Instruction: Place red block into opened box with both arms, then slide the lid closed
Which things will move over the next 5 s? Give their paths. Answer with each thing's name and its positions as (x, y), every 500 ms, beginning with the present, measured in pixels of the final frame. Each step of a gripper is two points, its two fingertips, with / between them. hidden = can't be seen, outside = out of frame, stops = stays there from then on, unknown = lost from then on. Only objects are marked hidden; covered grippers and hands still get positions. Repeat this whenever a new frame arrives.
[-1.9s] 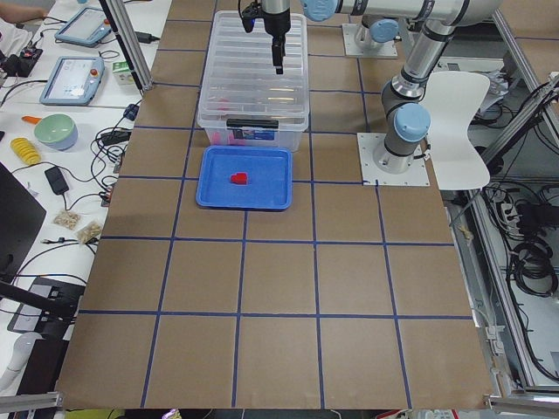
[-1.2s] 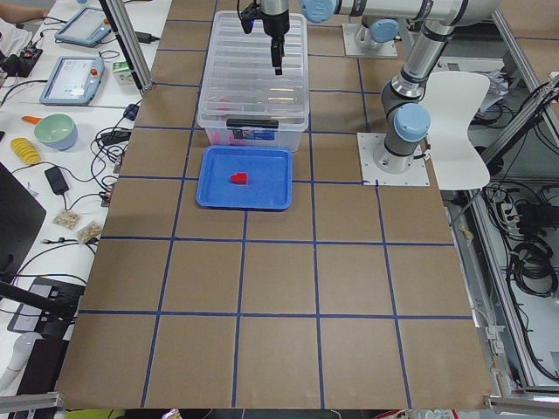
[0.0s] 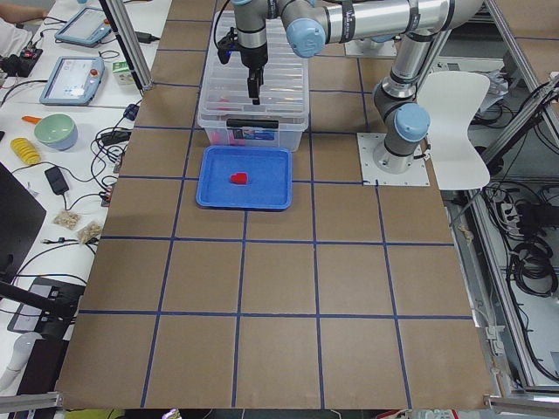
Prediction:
red block: (238, 178) (238, 178) (238, 178) (238, 178) (238, 178) (234, 172) (227, 161) (226, 148) (236, 132) (246, 115) (252, 108)
clear ribbed plastic lid: (256, 65) (257, 55) (258, 44) (259, 34) (259, 29) stops
robot's left gripper: (256, 109)/(260, 90) (249, 141)/(254, 120) (241, 169)/(244, 148) (240, 183)/(242, 163) (241, 188)/(243, 168) (242, 189)/(244, 174) (233, 180)/(234, 173) (226, 152)/(227, 144) (234, 106)/(234, 99) (251, 101)/(252, 95) (256, 114)/(257, 108)
robot's right gripper: (259, 18)/(259, 6) (258, 18)/(258, 5) (259, 9)/outside outside outside outside outside outside outside outside outside

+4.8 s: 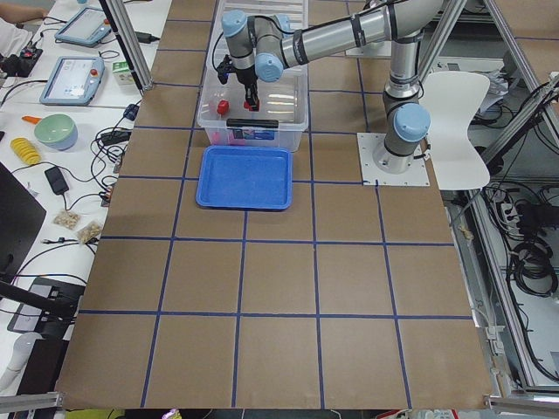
clear ribbed plastic lid: (259, 26) (259, 26) (259, 26) (259, 26) (259, 26) (259, 26) (259, 26) (259, 26) (259, 26) (259, 28) (258, 39)
robot's left gripper: (256, 109)/(256, 103) (256, 120)/(257, 114) (256, 126)/(257, 120) (257, 129)/(258, 122) (255, 131)/(257, 116) (252, 118)/(254, 102) (257, 92)/(259, 75) (270, 73)/(272, 56) (276, 75)/(278, 58) (280, 76)/(281, 59) (281, 76)/(282, 59)

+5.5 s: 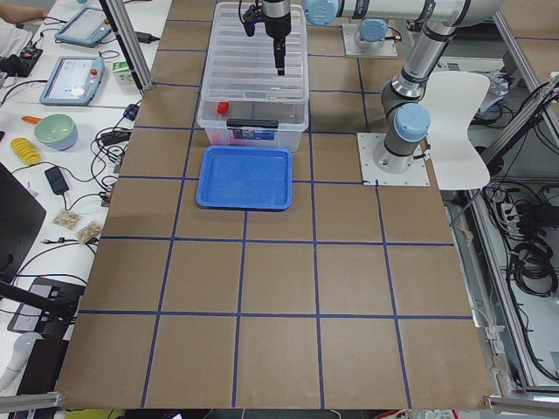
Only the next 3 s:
clear ribbed plastic lid: (258, 51) (257, 58) (256, 61) (256, 63) stops
robot's right gripper: (267, 5)/outside (266, 11)/(266, 0) (265, 15)/(264, 4) (259, 4)/outside outside outside outside

